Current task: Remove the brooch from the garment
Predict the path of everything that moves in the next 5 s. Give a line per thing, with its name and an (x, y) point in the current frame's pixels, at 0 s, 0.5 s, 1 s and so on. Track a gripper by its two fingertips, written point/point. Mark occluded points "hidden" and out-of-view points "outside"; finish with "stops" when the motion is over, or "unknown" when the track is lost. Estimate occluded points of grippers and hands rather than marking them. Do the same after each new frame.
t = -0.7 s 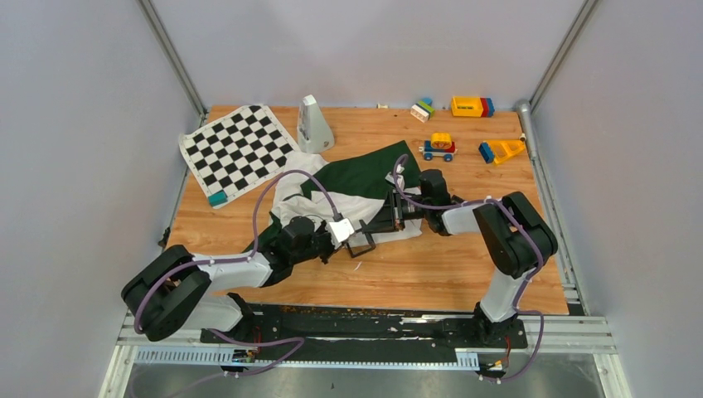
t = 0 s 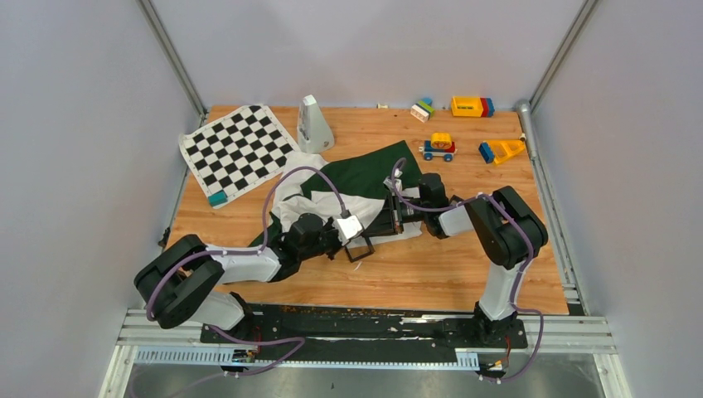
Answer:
brooch in small black square frame: (359, 247) (359, 247) (361, 247) (364, 245) (376, 242) (402, 240) (426, 242) stops
robot's left gripper: (353, 236)/(353, 236) (354, 237)/(355, 238) (355, 240)/(359, 249) (355, 235)/(362, 254) (334, 217)/(349, 231) (328, 219)/(345, 232) (325, 222)/(342, 233) (311, 217)/(331, 223) (281, 194)/(310, 198) (229, 198)/(259, 195) (234, 192)/(262, 191)
robot's right gripper: (365, 232)/(365, 232) (365, 231)/(366, 232) (366, 230)/(366, 231) (370, 228)/(370, 229) (378, 230)/(378, 230) (397, 234)/(398, 235) (419, 235)/(435, 241) (421, 223)/(443, 231) (443, 195)/(475, 203) (470, 195)/(501, 205) (462, 195)/(493, 200)

